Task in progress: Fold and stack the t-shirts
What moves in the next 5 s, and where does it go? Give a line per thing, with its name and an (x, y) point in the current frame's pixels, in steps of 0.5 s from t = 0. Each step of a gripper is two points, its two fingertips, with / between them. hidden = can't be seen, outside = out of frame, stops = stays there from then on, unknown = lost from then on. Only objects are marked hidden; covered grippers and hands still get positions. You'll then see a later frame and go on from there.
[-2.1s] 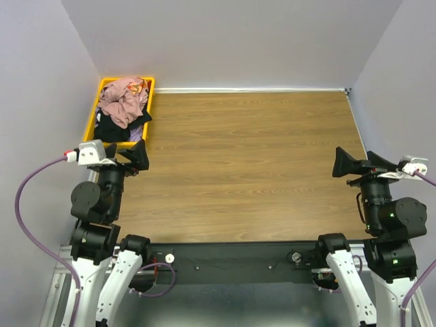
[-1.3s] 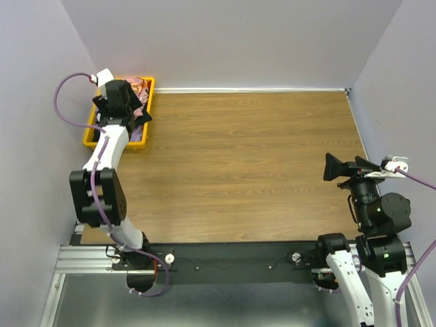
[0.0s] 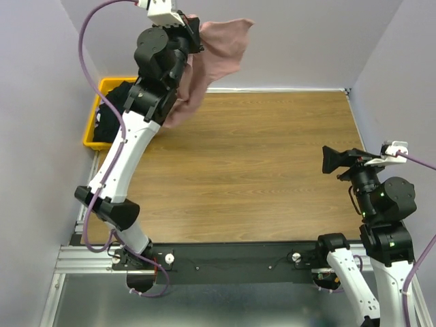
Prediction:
pink printed t-shirt: (199, 69) (223, 166) (221, 172) (217, 158) (216, 112) (223, 106) (233, 146) (233, 146) (233, 146) (233, 148) (233, 154)
robot's left gripper: (194, 18)/(194, 18) (177, 113)/(177, 113) (169, 153)/(169, 153) (164, 149)/(164, 149) (138, 53)/(138, 53) (160, 138)/(160, 138) (163, 157)/(163, 157) (162, 161)/(162, 161) (163, 163)/(163, 163) (164, 166)/(164, 166) (160, 162)/(160, 162)
robot's right gripper: (326, 145)/(352, 147) (304, 144)/(325, 146) (265, 170)/(279, 176) (262, 180)/(267, 182) (296, 89)/(296, 89) (288, 139)/(311, 140) (270, 163)/(289, 166) (256, 136)/(270, 139) (241, 120)/(250, 125) (243, 115)/(243, 115) (240, 173)/(240, 173)

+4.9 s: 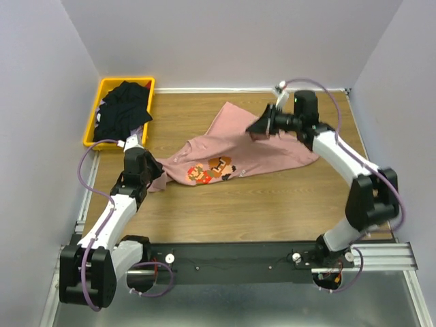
pink printed t-shirt: (234, 151) (231, 165) (230, 172) (230, 172) (242, 163) (243, 162) (248, 155) (254, 146) (254, 144) (242, 150) (229, 165)
robot's left gripper: (160, 164)/(160, 164) (151, 158)/(157, 155) (155, 169)/(162, 165) (175, 150)/(175, 150) (201, 119)/(204, 119) (203, 161)/(207, 161) (209, 135)/(212, 135) (207, 120)/(216, 122) (186, 94)/(198, 94) (136, 129)/(149, 126) (149, 150)/(161, 147)
robot's right gripper: (246, 131)/(246, 131) (254, 230)/(262, 228) (245, 194)/(251, 192) (259, 171)/(265, 172) (269, 155)/(279, 158) (252, 179)/(265, 179) (261, 187)/(275, 187) (265, 188)/(273, 187) (263, 186)/(263, 186) (183, 221)/(183, 221) (203, 200)/(213, 194)

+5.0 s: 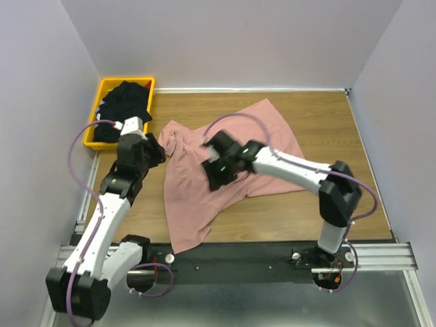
pink printed t-shirt: (228, 166) (228, 166) (235, 158) (242, 143) (242, 143) (242, 143) (242, 143) (242, 142) (243, 141) (243, 140) (243, 135)
robot's left gripper: (154, 152)/(164, 149) (176, 178)/(181, 176) (175, 149)/(179, 148) (172, 146)/(182, 143) (176, 191)/(185, 190) (178, 198)/(186, 197) (181, 202)/(186, 201) (184, 196)/(184, 196) (186, 184)/(186, 184) (181, 177)/(181, 177) (169, 160)/(169, 160)
robot's right gripper: (209, 192)/(219, 186) (274, 162)/(285, 165) (294, 153)/(302, 159) (290, 149)/(301, 155) (286, 168)/(298, 172) (286, 173)/(298, 177) (286, 172)/(297, 176) (292, 171)/(305, 177) (316, 174)/(327, 184) (318, 168)/(320, 170) (337, 133)/(342, 137)

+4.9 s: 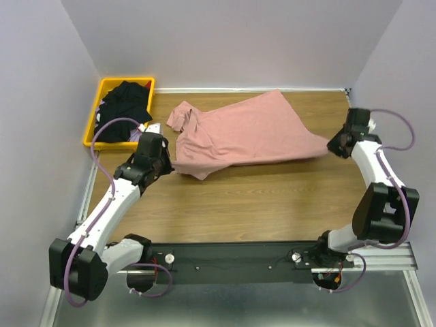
pink printed t-shirt: (243, 134) (242, 136) (242, 136) (242, 136) (239, 117) (236, 98) (233, 149) (252, 186) (247, 179) stops
robot's left gripper: (170, 165)/(170, 165) (174, 163)/(174, 163) (176, 161)/(176, 161) (171, 158)/(171, 158) (163, 106)/(163, 106) (107, 53)/(107, 53) (36, 63)/(36, 63) (167, 98)/(167, 98) (184, 107)/(184, 107) (183, 106)/(183, 106) (179, 111)/(179, 111)
robot's right gripper: (331, 150)/(331, 150) (324, 154)/(331, 160) (306, 164)/(312, 171) (308, 158)/(308, 158) (328, 115)/(328, 115) (377, 61)/(377, 61) (426, 49)/(426, 49) (325, 114)/(325, 114) (315, 124)/(315, 124) (316, 121)/(316, 121) (322, 124)/(322, 124)

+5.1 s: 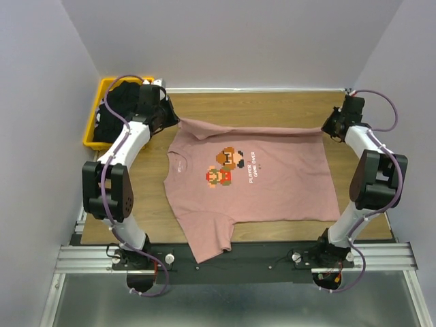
robot's left gripper: (178, 120)/(178, 120) (179, 150)/(179, 150) (182, 157)/(182, 157) (191, 156)/(191, 156) (197, 165)/(197, 165) (198, 163)/(198, 163) (199, 124)/(199, 124) (202, 128)/(202, 128) stops
robot's right gripper: (324, 129)/(324, 129) (325, 148)/(325, 148) (321, 157)/(322, 157) (318, 142)/(329, 149) (304, 135)/(317, 140) (273, 138)/(285, 138) (229, 149)/(237, 146) (204, 154)/(209, 150) (199, 156)/(204, 153) (201, 153)/(202, 152) (202, 149)/(202, 149)

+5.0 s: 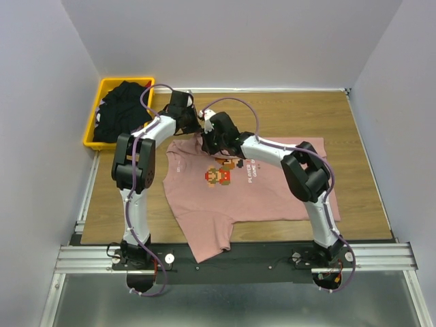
robot's left gripper: (201, 129)/(201, 129) (192, 137)/(192, 137) (189, 174)/(189, 174) (188, 183)/(188, 183) (184, 187)/(192, 183) (165, 154)/(173, 149) (171, 143)/(176, 140) (170, 141)/(170, 141) (167, 137)/(169, 136) (172, 130)/(179, 127) (184, 157)/(187, 156)
robot's right gripper: (202, 149)/(202, 149) (208, 160)/(208, 160) (217, 172)/(217, 172) (221, 177)/(222, 176) (227, 167)/(234, 161) (294, 132)/(303, 136) (307, 133)/(315, 139) (314, 141)/(320, 148) (314, 139)/(320, 146) (310, 139)/(315, 146) (307, 146)/(311, 153)

